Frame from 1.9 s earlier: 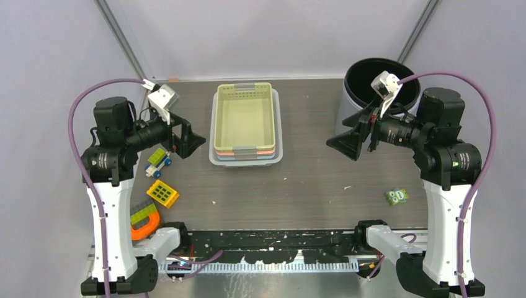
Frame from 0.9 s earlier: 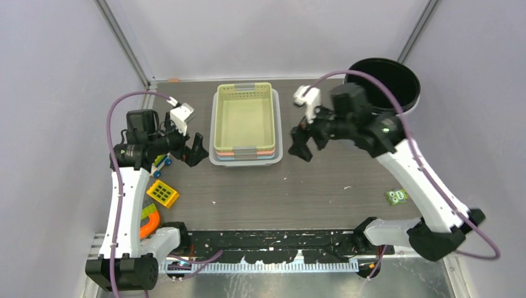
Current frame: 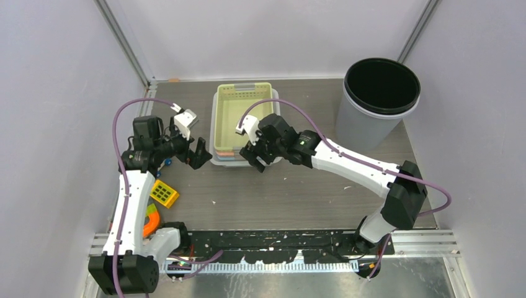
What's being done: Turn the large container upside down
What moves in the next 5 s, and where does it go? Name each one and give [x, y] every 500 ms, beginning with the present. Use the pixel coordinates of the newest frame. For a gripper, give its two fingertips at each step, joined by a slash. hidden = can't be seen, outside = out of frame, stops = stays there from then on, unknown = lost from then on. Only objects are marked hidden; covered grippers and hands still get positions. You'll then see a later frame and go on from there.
yellow-green perforated basket: [245, 118] [245, 118] [245, 118] [248, 123] [261, 126] [275, 130] [288, 133] [288, 137] [288, 137] [291, 138] [297, 130]
pink perforated basket: [245, 123] [245, 123] [245, 123] [249, 128] [262, 132] [275, 135] [288, 139] [289, 143] [289, 143] [291, 144] [294, 146]
light blue basket: [246, 126] [246, 126] [246, 126] [249, 130] [262, 134] [275, 138] [288, 142] [289, 145] [289, 146] [291, 147] [293, 150]
translucent grey tub: [246, 128] [246, 128] [246, 128] [250, 132] [263, 136] [276, 140] [288, 143] [289, 147] [289, 147] [290, 149] [293, 151]
robot's left gripper: [194, 140]/[212, 155] [193, 140]/[211, 154] [188, 137]/[208, 148] [197, 127]/[211, 130] [237, 140]/[247, 147] [240, 135]/[253, 147] [223, 143]/[234, 165] [222, 149]/[231, 171] [221, 150]/[230, 171] stops
robot's right gripper: [251, 163]/[262, 145] [248, 158]/[259, 143] [251, 156]/[258, 145] [261, 161]/[267, 151] [283, 175]/[289, 160] [291, 181]/[297, 164] [292, 179]/[296, 165] [294, 176]/[295, 169] [293, 182]/[295, 165] [294, 174]/[294, 171] [294, 164]/[294, 163]

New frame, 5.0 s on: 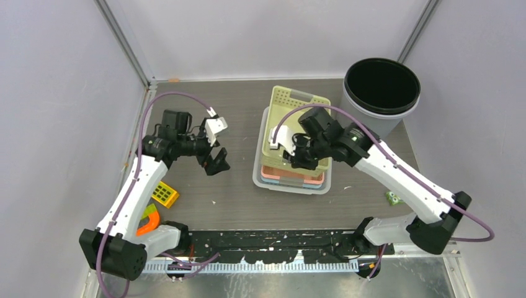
yellow-green perforated basket: [297, 130] [279, 108] [250, 105] [226, 105] [236, 111] [249, 109] [259, 109] [261, 112] [250, 119] [235, 120] [223, 117]
robot's left gripper: [220, 145]/[230, 166] [222, 123]/[232, 148] [213, 115]/[228, 138] [178, 113]/[203, 130] [176, 110]/[202, 123] [187, 106]/[212, 118] [194, 105]/[218, 117] [196, 110]/[219, 121] [192, 106]/[216, 118] [181, 121]/[204, 133] [192, 129]/[211, 146]
robot's right gripper: [294, 164]/[294, 162] [282, 143]/[283, 140] [252, 106]/[253, 105] [223, 86]/[223, 87] [238, 91]/[238, 93] [255, 89]/[256, 91] [268, 90]/[272, 93] [276, 97]/[281, 100] [273, 114]/[277, 116] [250, 102]/[253, 104] [246, 107]/[250, 109]

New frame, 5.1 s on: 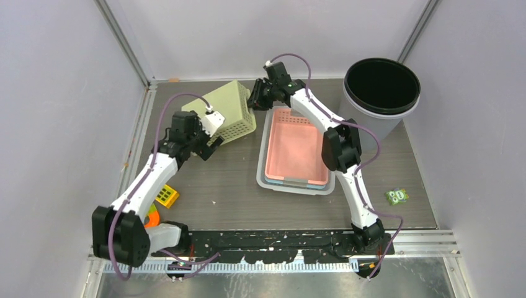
yellow-green perforated basket: [219, 115] [208, 128] [208, 128] [206, 126] [203, 119] [204, 117] [205, 117] [205, 117] [205, 118] [208, 130] [208, 131]
robot's left gripper: [192, 131]/[210, 147] [186, 126]/[204, 141] [191, 128]/[207, 145] [198, 137]/[206, 146] [201, 132]/[202, 132] [208, 135]/[210, 137] [163, 111]/[179, 116] [162, 118]/[175, 118] [170, 133]/[178, 131] [179, 150]/[186, 149] [183, 121]/[204, 131]
robot's right gripper: [245, 107]/[250, 109] [243, 108]/[249, 110] [243, 109]/[253, 109] [277, 122]/[288, 109] [293, 145]/[306, 127] [295, 145]/[309, 128] [294, 147]/[308, 130] stops

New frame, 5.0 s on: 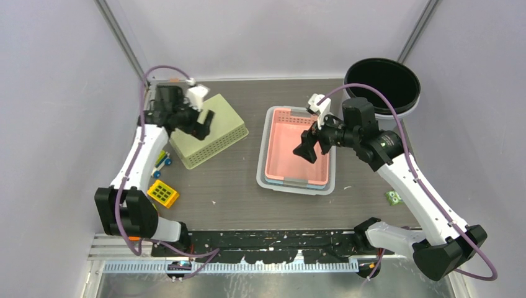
yellow-green perforated basket: [208, 131] [206, 131] [203, 128] [196, 121] [191, 117] [189, 115] [187, 114] [182, 113] [178, 110] stops
robot's left gripper: [189, 120]/[209, 132] [209, 121]/[223, 139] [209, 121]/[221, 136] [213, 112]/[221, 119] [202, 105]/[211, 108] [196, 99]/[212, 106] [185, 101]/[204, 116] [183, 120]/[197, 138] [182, 121]/[196, 135] [187, 117]/[196, 123] [191, 110]/[211, 120]

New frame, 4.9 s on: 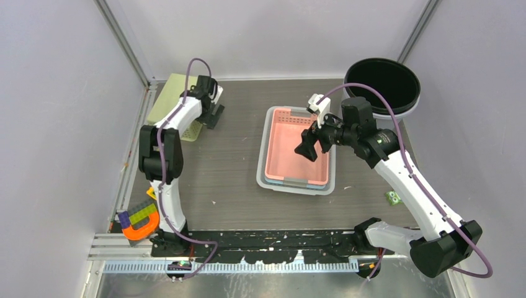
robot's left gripper: [189, 116]/[209, 126] [214, 85]/[229, 94] [223, 103]/[224, 104] [210, 90]/[211, 91] [207, 88]/[208, 89] [205, 78]/[206, 79] [202, 83]/[203, 84] [203, 60]/[220, 75] [153, 119]/[175, 131] [146, 125]/[166, 136] [140, 116]/[160, 127]

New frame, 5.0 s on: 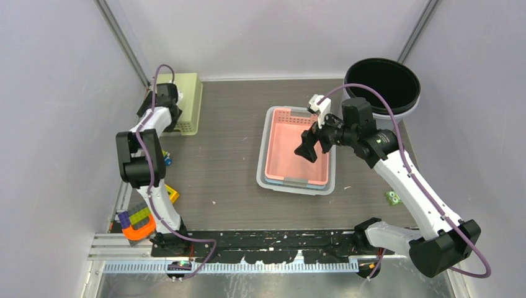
robot's left gripper: [140, 116]/[160, 127] [140, 117]/[161, 128] [141, 117]/[167, 125] [159, 120]/[184, 130] [160, 121]/[184, 130] [167, 120]/[191, 132] [188, 143]/[206, 160] [195, 153]/[212, 170] stops
robot's right gripper: [296, 150]/[310, 132] [296, 147]/[311, 130] [295, 107]/[313, 105] [299, 88]/[316, 96] [300, 87]/[316, 94] [302, 118]/[321, 108] [304, 180]/[314, 162] [296, 188]/[300, 173] [296, 188]/[298, 179] [296, 186]/[297, 183] [301, 188]/[301, 185]

